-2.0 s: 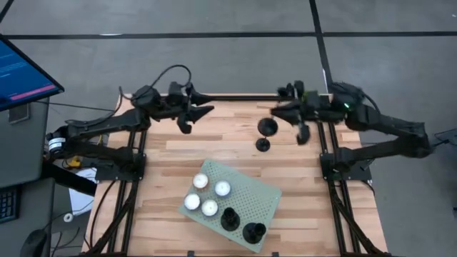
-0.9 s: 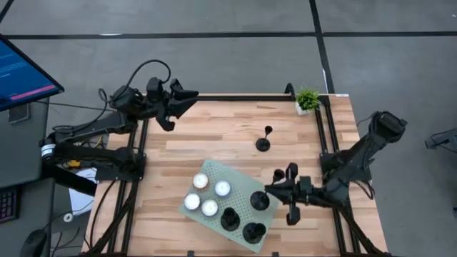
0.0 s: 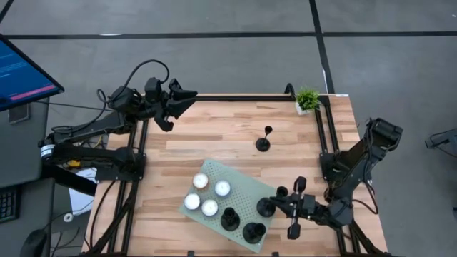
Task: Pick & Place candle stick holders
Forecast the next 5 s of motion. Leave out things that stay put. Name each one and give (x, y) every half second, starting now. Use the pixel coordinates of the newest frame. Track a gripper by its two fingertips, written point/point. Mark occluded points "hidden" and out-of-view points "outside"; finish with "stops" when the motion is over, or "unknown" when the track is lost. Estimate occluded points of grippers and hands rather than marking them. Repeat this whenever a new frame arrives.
right gripper: (268, 198)/(268, 201) (265, 199)/(265, 202) (262, 201)/(262, 204) (265, 195)/(264, 203) (269, 189)/(266, 202) (289, 166)/(284, 180) (290, 147)/(284, 157) (285, 138)/(280, 146) (277, 136)/(273, 144) (268, 134)/(266, 142) (261, 138)/(261, 142)

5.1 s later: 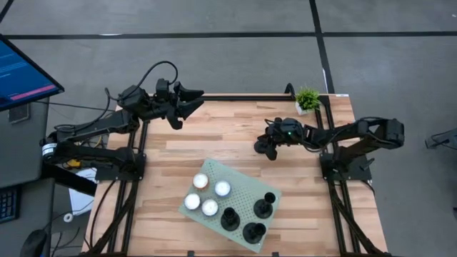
black candlestick holder: (263, 142) (265, 133) (257, 159) (246, 183) (246, 186) (245, 189) stops
left gripper: (204, 101)/(204, 91) (204, 101)/(204, 91) (204, 103)/(205, 94) (204, 104)/(205, 94) (204, 104)/(205, 94) (204, 104)/(205, 94) (204, 104)/(205, 94) (204, 104)/(205, 94) (204, 104)/(205, 94) (194, 100)/(195, 92) (179, 100)/(180, 95)
right gripper: (260, 139)/(260, 142) (261, 130)/(261, 133) (254, 156)/(256, 158) (245, 180)/(246, 182) (245, 183)/(246, 185) (244, 186)/(246, 188) (242, 186)/(247, 189) (237, 184)/(251, 193) (249, 175)/(260, 186) (283, 147)/(286, 158) (306, 124)/(306, 133)

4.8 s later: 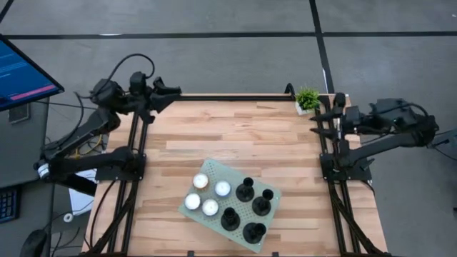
left gripper: (180, 95)/(181, 89) (178, 108)/(179, 104) (176, 121)/(177, 119) (177, 129)/(177, 128) (180, 130)/(180, 129) (182, 133)/(182, 132) (179, 146)/(179, 144) (165, 156)/(166, 154) (164, 163)/(164, 161) stops
right gripper: (309, 119)/(309, 129) (301, 132)/(301, 138) (293, 144)/(293, 147) (288, 151)/(288, 152) stops

